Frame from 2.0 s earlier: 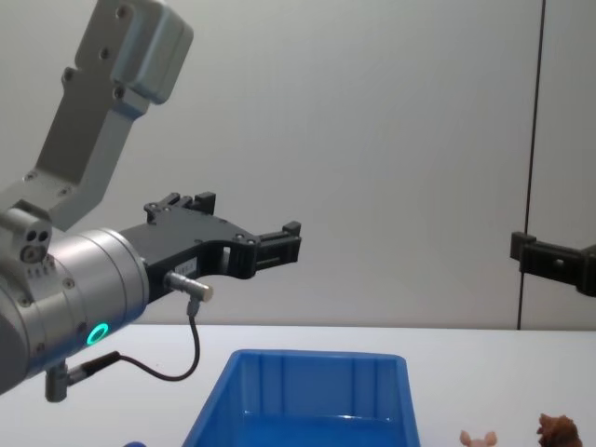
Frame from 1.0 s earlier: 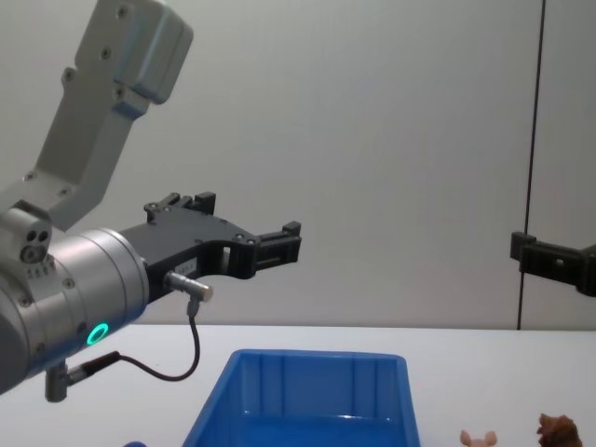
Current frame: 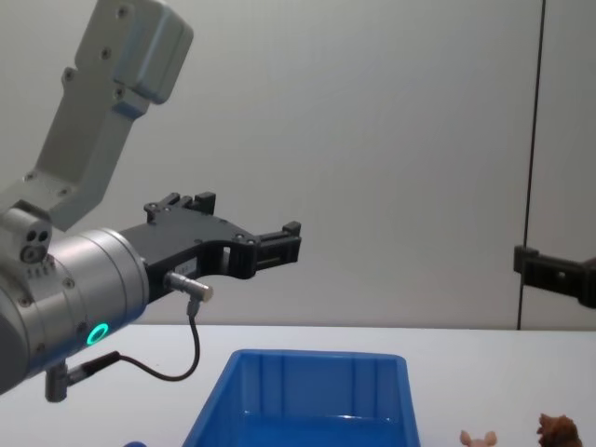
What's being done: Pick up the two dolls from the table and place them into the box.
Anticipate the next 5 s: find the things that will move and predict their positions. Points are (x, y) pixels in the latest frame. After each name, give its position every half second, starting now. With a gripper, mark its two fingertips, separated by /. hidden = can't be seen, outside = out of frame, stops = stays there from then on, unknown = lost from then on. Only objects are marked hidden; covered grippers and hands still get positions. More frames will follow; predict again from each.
brown toy lion: (560, 434) (560, 434) (560, 434) (560, 434) (560, 434) (560, 434) (561, 426) (538, 375) (451, 347) (365, 413) (318, 433)
robot's right gripper: (515, 263)/outside (530, 322)/outside (545, 396)/outside outside outside outside outside (538, 402)/(563, 394) (439, 357)/(463, 348) (357, 362)/(385, 352) (331, 369)/(393, 348)

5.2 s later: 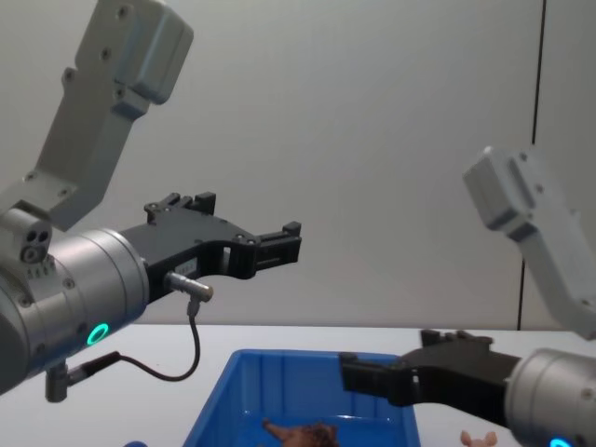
brown toy lion: (304, 436) (304, 436) (304, 436) (304, 436) (304, 436) (304, 436) (304, 436) (304, 436) (290, 434) stops
pink toy pig: (479, 440) (479, 440) (479, 440) (479, 440) (478, 440) (480, 434) (477, 410) (408, 339) (380, 420) (379, 444) (379, 444)
robot's right gripper: (344, 369)/(419, 345) (420, 386)/(501, 362) (473, 430)/(558, 405) outside outside outside (467, 444)/(500, 432) (396, 360)/(428, 348) (329, 352)/(379, 334) (329, 353)/(407, 325) (416, 352)/(499, 327)

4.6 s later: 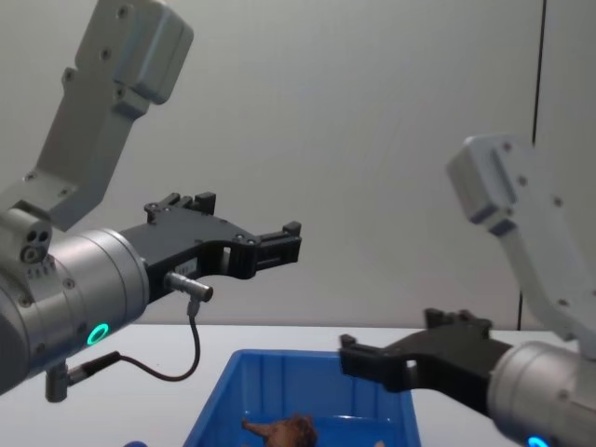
robot's left gripper: (208, 200)/(287, 228) (208, 200)/(287, 228) (207, 201)/(287, 229) (189, 224)/(268, 248) (146, 282)/(224, 301) (106, 339)/(184, 356) (83, 379)/(159, 398) (81, 403)/(155, 420) (83, 417)/(156, 434) (90, 428)/(161, 444) (108, 439)/outside
robot's right gripper: (341, 351)/(420, 324) (435, 355)/(519, 330) (479, 361)/(566, 338) (493, 362)/(581, 340) (496, 363)/(585, 340) stops

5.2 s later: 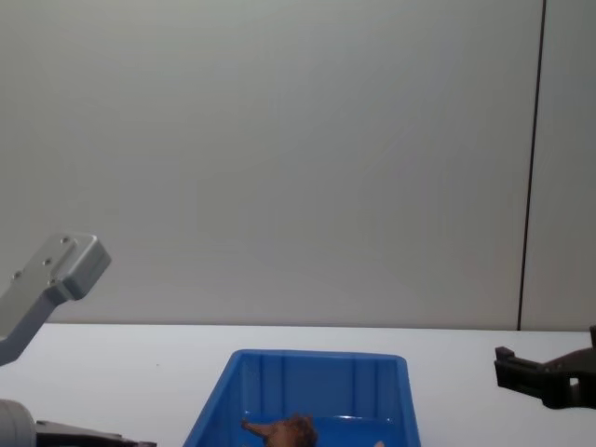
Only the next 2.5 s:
round blue toy: hidden (129, 442) (141, 393) (188, 319) (256, 299) (266, 401)
robot's left gripper: (115, 443)/outside (123, 441)/(140, 445) (141, 368)/(152, 371) (191, 286)/(200, 289) (253, 262)/(266, 266) (288, 262)/(330, 277)

